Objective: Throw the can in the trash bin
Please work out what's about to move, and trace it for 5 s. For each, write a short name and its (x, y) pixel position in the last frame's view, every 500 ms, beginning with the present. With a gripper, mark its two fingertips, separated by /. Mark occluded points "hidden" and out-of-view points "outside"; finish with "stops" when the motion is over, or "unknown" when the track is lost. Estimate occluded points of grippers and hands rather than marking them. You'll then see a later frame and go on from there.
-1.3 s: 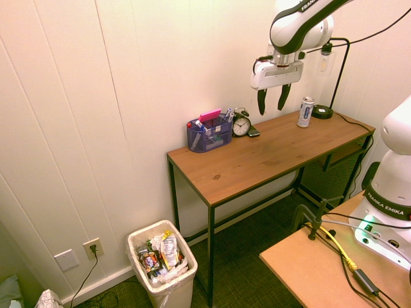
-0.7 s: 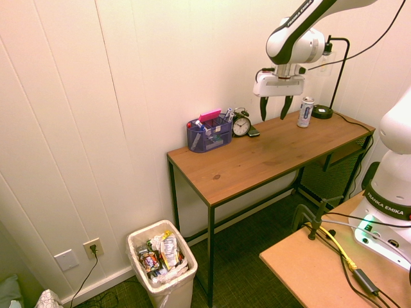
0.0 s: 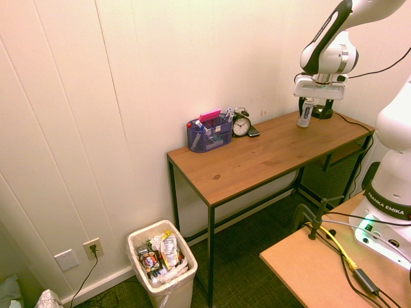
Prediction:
silver drink can: (306, 112) (306, 112) (306, 112) (306, 112) (303, 110) (288, 105) (257, 94) (216, 80) (164, 92) (146, 122) (144, 146)
robot gripper: (301, 117)/(322, 119) (297, 107)/(317, 108) (297, 108)/(316, 110) (298, 109)/(315, 111) (297, 108)/(309, 110) (283, 106)/(292, 107) (253, 95)/(263, 96) (212, 82)/(225, 81) (162, 94)/(174, 90) (144, 124)/(156, 120) (142, 149)/(153, 144)

